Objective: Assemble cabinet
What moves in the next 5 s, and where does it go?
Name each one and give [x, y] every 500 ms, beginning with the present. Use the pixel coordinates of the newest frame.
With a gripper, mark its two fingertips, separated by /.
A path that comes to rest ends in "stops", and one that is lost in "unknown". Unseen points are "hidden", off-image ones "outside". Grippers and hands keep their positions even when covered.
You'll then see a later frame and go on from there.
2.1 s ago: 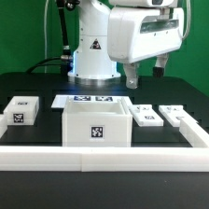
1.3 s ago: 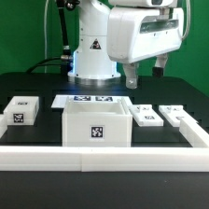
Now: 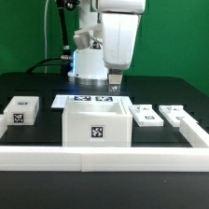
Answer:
white cabinet body: [97, 123] [97, 123] [97, 123] [97, 123] [99, 122] [98, 120] [93, 119] [103, 124] [125, 133] [137, 133] [156, 134]
gripper: [113, 93]/[111, 84] [110, 95]/[108, 86] [107, 100]/[106, 90] [108, 109]/[106, 98] [107, 111]/[106, 103] [107, 107]/[107, 106] [106, 107]/[106, 106] [111, 111]/[111, 110] [131, 118]/[131, 118] [144, 119]/[144, 118] [164, 121]/[164, 120]

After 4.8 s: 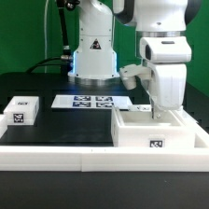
white cabinet body: [153, 134] [161, 135] stops
white cabinet door with handle: [177, 116] hidden hidden hidden [177, 116] [177, 116] [177, 116] [177, 116] [177, 116] [178, 115] [177, 107]
gripper: [159, 120]/[158, 120] [165, 121]/[165, 120] [168, 126]/[161, 116] [169, 126]/[160, 113] [171, 101]/[164, 92] [170, 103]/[163, 93] [180, 106]/[172, 96] [182, 117]/[174, 105] [179, 114]/[176, 108] [177, 112]/[177, 111] [178, 106]/[177, 106]

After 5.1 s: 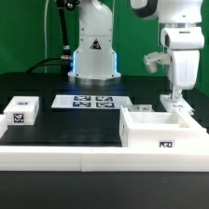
white cabinet door with handle: [176, 105] [171, 103] [165, 101] [160, 100] [160, 101] [160, 102] [161, 103] [165, 106] [166, 108] [171, 114] [174, 118]
gripper: [177, 101]/[176, 100] [153, 92]/[153, 92] [154, 93]/[154, 92] [159, 95]/[159, 94] [159, 96]/[159, 95] [161, 97]/[160, 96] [160, 97]/[160, 96] [165, 101]/[165, 100] [164, 101]/[164, 100] [171, 109]/[170, 108] [175, 115]/[174, 114]

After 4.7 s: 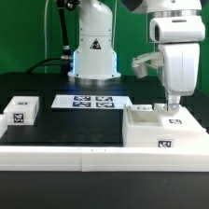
gripper: [173, 112]/[172, 111] [175, 115]/[174, 114] [176, 119]/[172, 112] [175, 107]/[168, 98] [166, 89]/[161, 82] [162, 92]/[158, 85] [153, 98]/[148, 90] [148, 111]/[144, 100] [145, 113]/[143, 103] [144, 112]/[143, 108] [144, 111]/[144, 110]

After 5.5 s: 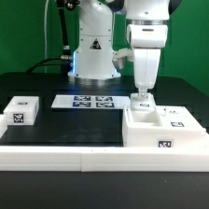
white cabinet door with handle: [175, 119] [175, 119] [175, 119] [175, 119] [176, 119] [177, 119] [178, 119] stops
white cabinet door with handle: [143, 104] [137, 98] [138, 99] [139, 101] [139, 101] [140, 102] [141, 106] [144, 110] [146, 113] [150, 119] [149, 119]
gripper: [142, 98]/[142, 97] [135, 92]/[135, 91] [137, 93]/[137, 92] [138, 95]/[138, 94] [138, 95]/[138, 94] [138, 96]/[138, 95] [137, 99]/[136, 98] [142, 107]/[142, 106] [142, 107]/[142, 106] [147, 114]/[146, 113] [148, 117]/[144, 111]

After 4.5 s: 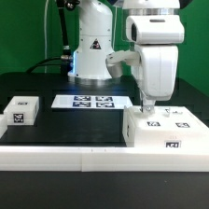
gripper: [147, 114]/[146, 113] [148, 117]/[144, 111] [150, 122]/[142, 108] [138, 99]/[147, 93] [137, 97]/[150, 91] [130, 97]/[169, 93] [137, 97]/[179, 94] [143, 99]/[183, 99] [142, 100]/[183, 99] [144, 105]/[184, 104] [130, 110]/[170, 109]

